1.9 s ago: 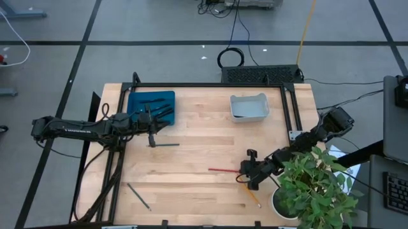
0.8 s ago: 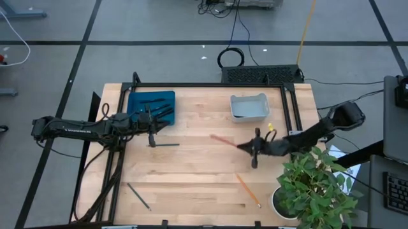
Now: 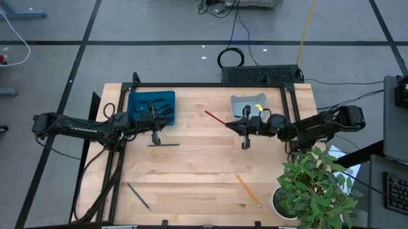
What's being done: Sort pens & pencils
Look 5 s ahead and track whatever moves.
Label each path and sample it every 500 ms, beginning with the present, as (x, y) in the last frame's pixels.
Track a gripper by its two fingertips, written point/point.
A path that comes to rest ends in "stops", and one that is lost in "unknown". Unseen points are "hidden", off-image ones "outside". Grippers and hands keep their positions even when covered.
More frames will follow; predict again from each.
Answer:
red pencil: (220, 121) (218, 111) (237, 102) (248, 104) (247, 105) stops
robot's left gripper: (174, 118)/(174, 118) (174, 118)/(175, 118) (175, 118)/(175, 118) (175, 118)/(175, 118) (175, 118)/(175, 118) (175, 118)/(175, 118) (175, 118)/(175, 119) (176, 123)/(176, 124) (176, 124)/(176, 125) (161, 133)/(163, 140) (149, 141)/(150, 149)
robot's right gripper: (226, 124)/(226, 124) (227, 117)/(227, 117) (248, 110)/(248, 110) (261, 111)/(261, 111) (258, 111)/(259, 110) (256, 109)/(260, 103) (243, 120)/(244, 112) (232, 145)/(231, 136) (230, 143)/(229, 134) stops

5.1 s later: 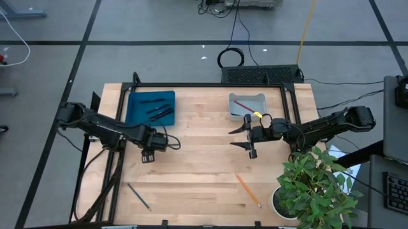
dark green pencil: (163, 145) (163, 145) (163, 145) (163, 144) (166, 145) (177, 161) (186, 172) stops
robot's left gripper: (149, 141)/(150, 149) (148, 140)/(150, 147) (149, 142)/(151, 149) (149, 146)/(149, 147) (151, 149)/(151, 149) (157, 152)/(157, 153) (164, 163)/(164, 163) (175, 189)/(175, 189) stops

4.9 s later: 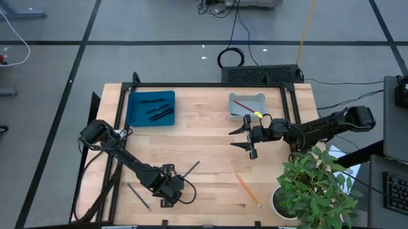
dark green pencil: (187, 173) (187, 173) (187, 173) (187, 173) (184, 172) (181, 170) (178, 168) (170, 168) (160, 176) (148, 192) hidden
robot's left gripper: (175, 187)/(175, 187) (175, 187)/(175, 187) (174, 186)/(174, 186) (174, 186)/(174, 186) (176, 187)/(176, 187) (176, 187)/(176, 187) (175, 186)/(175, 186) (173, 185)/(173, 185) (172, 186)/(172, 186) (172, 187)/(172, 187) (162, 195)/(161, 197)
robot's right gripper: (230, 143)/(229, 134) (230, 143)/(229, 134) (230, 143)/(229, 134) (230, 143)/(229, 134) (230, 143)/(229, 134) (216, 149)/(215, 141) (196, 156)/(195, 149) stops

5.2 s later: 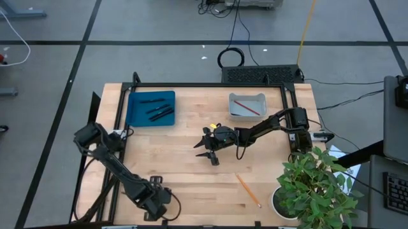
dark green pencil: hidden hidden hidden hidden hidden hidden hidden (162, 172) (168, 171) (172, 171) (172, 171)
robot's left gripper: (161, 197)/(160, 204) (162, 193)/(161, 199) (167, 186)/(167, 186) (179, 175)/(179, 175) (174, 177)/(174, 177) (149, 176)/(149, 176) (155, 169)/(155, 169) (162, 162)/(162, 162) (174, 163)/(174, 163) (171, 169)/(171, 169) (161, 183)/(161, 183)
robot's right gripper: (196, 155)/(194, 148) (196, 155)/(194, 148) (196, 155)/(194, 148) (198, 155)/(197, 148) (210, 153)/(208, 145) stops

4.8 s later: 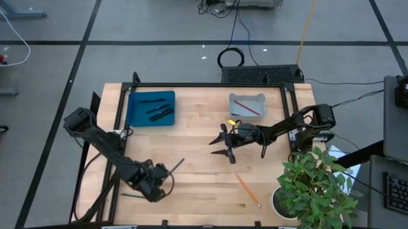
dark green pencil: (172, 171) (172, 171) (169, 169) (166, 166) (164, 164) (163, 163) (163, 162) (163, 162) (163, 162) (165, 161) (168, 160)
robot's left gripper: (163, 182)/(163, 182) (161, 183)/(161, 183) (160, 184)/(160, 184) (160, 183)/(160, 183) (156, 181)/(156, 181) (147, 160)/(149, 165) (151, 164)/(153, 170) (145, 169)/(147, 172) (148, 167)/(149, 170) (149, 168)/(149, 168) (154, 168)/(154, 168)

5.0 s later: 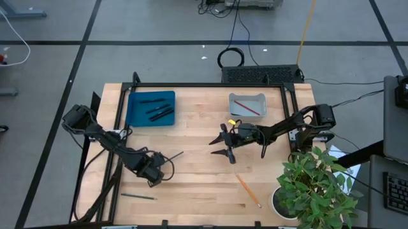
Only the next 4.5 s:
robot's right gripper: (211, 152)/(209, 145) (193, 155)/(191, 147) (185, 155)/(184, 149) (185, 155)/(184, 149) (185, 155)/(183, 149) (185, 159)/(184, 153) (185, 158)/(183, 152) (184, 156)/(184, 155) (185, 156)/(184, 154) (186, 158)/(184, 151)

